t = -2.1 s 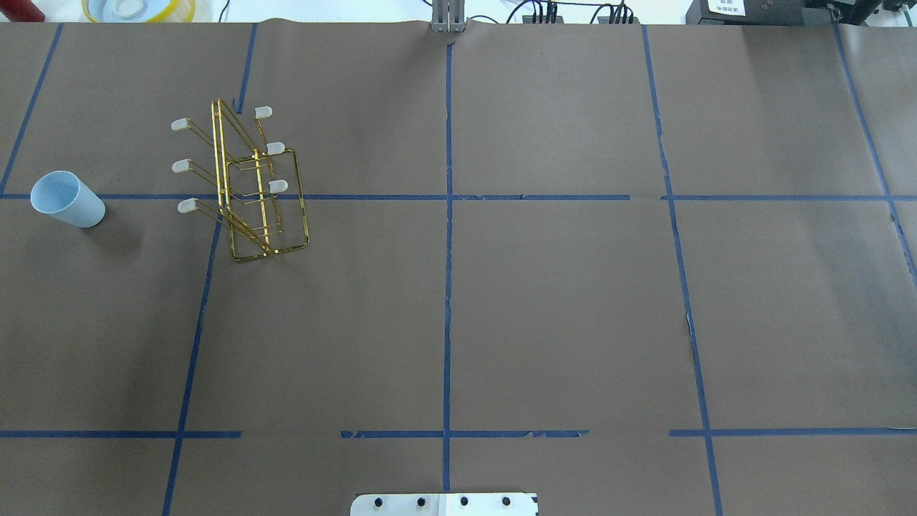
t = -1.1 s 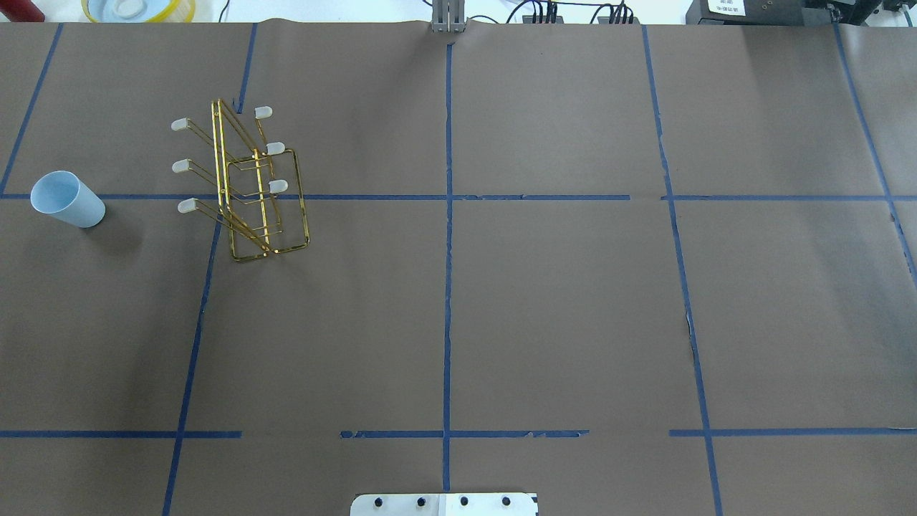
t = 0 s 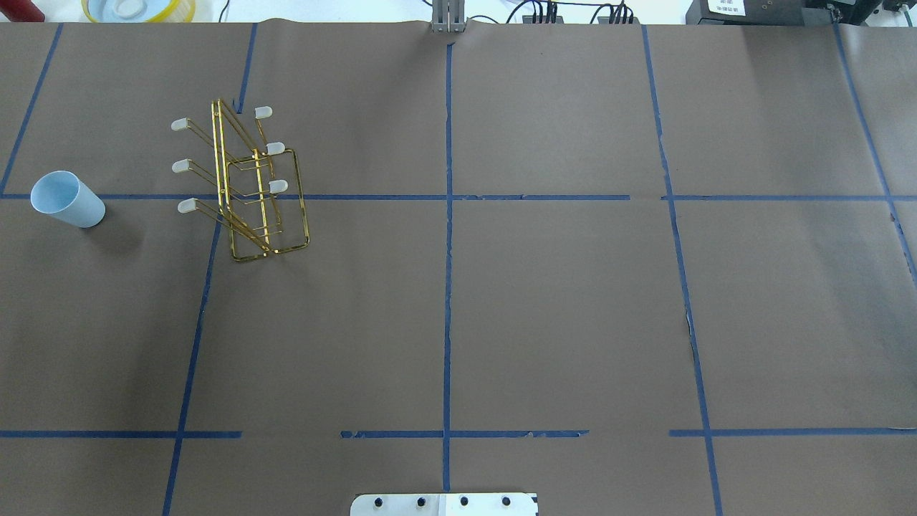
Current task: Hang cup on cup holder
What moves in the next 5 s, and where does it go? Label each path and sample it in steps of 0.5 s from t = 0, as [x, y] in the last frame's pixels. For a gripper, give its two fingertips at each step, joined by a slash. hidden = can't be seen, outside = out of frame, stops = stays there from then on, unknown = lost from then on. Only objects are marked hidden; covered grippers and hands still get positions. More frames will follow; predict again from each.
robot's left gripper: outside outside outside outside outside outside/[20, 147] outside/[34, 171] outside/[40, 191] [4, 202]/[59, 201] [16, 207]/[70, 207] [28, 211]/[81, 211]

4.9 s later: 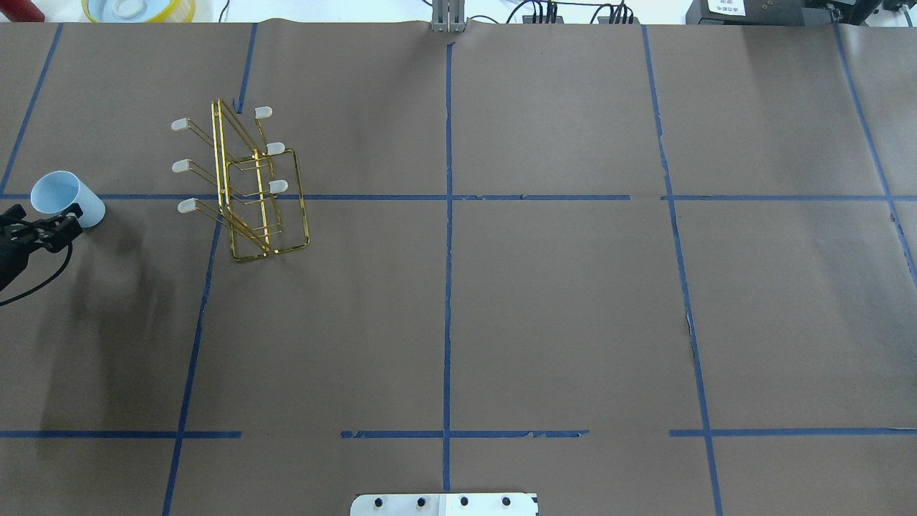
light blue cup: [66, 199] [66, 199] [66, 199] [66, 198] [66, 194] [66, 191] [68, 189] [69, 188] [69, 174] [67, 149] [57, 133]
robot's left gripper: [25, 210]/[78, 209] [45, 217]/[96, 217] [50, 223]/[101, 224] [50, 208]/[100, 208] [51, 199]/[101, 198] [57, 198]/[105, 197] [63, 198]/[107, 197] [70, 201]/[108, 200] [75, 188]/[110, 188] [76, 153]/[115, 164] [60, 134]/[103, 156]

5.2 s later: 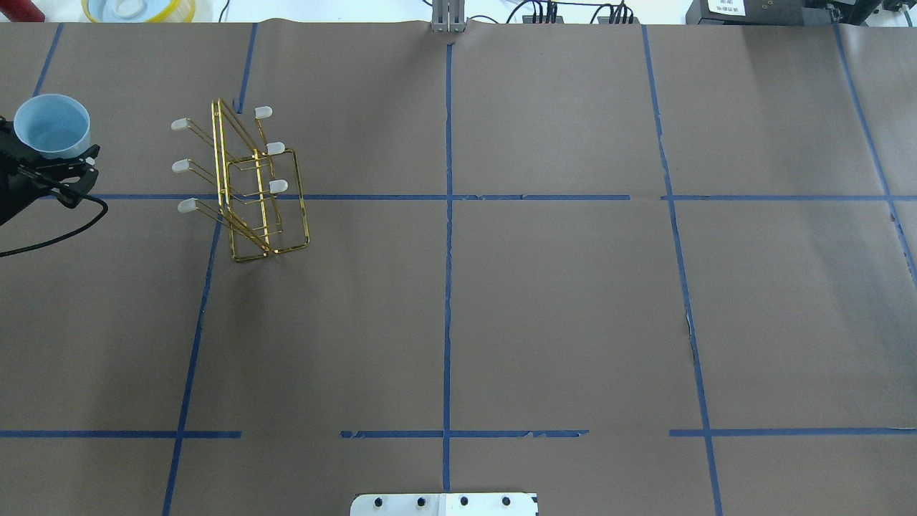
light blue cup: [53, 128] [35, 107] [29, 117] [26, 137] [35, 163] [47, 182] [42, 194] [68, 196] [99, 198] [127, 201] [145, 201]
robot's left gripper: [48, 122]/[93, 149] [3, 82]/[50, 120] outside/[23, 117] outside/[2, 127] [3, 126]/outside [26, 146]/[24, 165] [12, 157]/[21, 175] [41, 161]/[36, 178] [90, 166]/[76, 181] [118, 168]/[101, 184] [134, 171]/[118, 187]

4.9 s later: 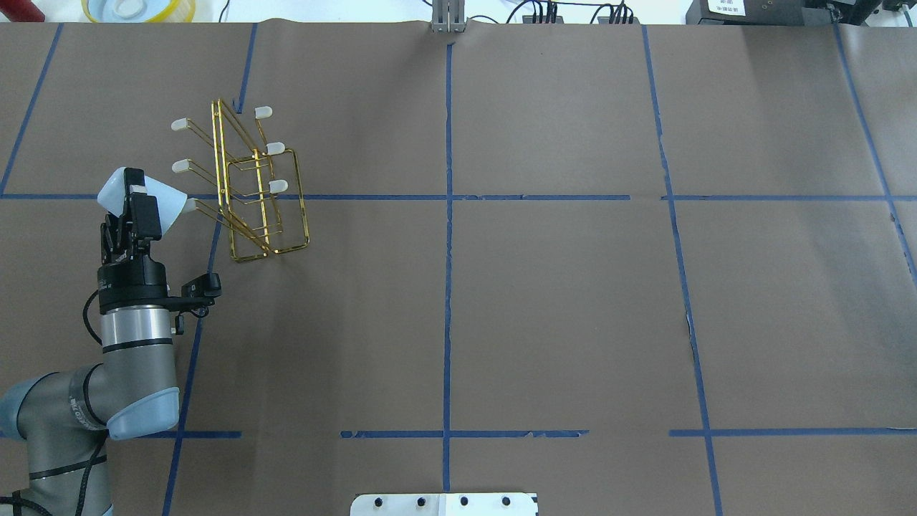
light blue cup: [143, 201] [155, 201] [174, 201] [182, 206] [196, 219] stops
robot's left gripper: [133, 170]/[116, 186] [146, 170]/[128, 186] [167, 172]/[148, 188] [170, 173]/[148, 192] [164, 169]/[143, 191] [79, 160]/[81, 185] [9, 163]/[62, 194] [21, 175]/[97, 205] [55, 196]/[124, 211] [69, 216]/[114, 211] [48, 232]/[85, 218]

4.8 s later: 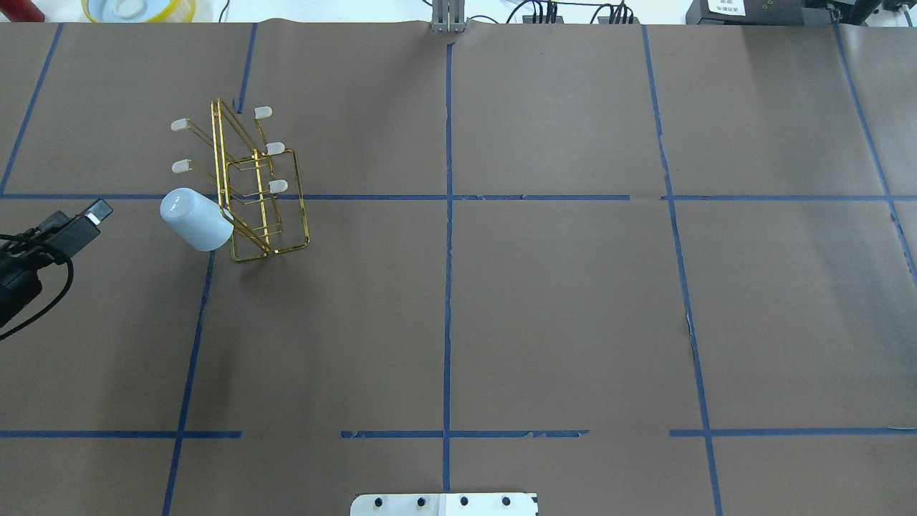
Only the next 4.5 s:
robot's left gripper: [65, 217]/[104, 206] [42, 255]/[81, 242] [14, 260]/[59, 256] outside/[24, 247] outside outside outside outside outside outside

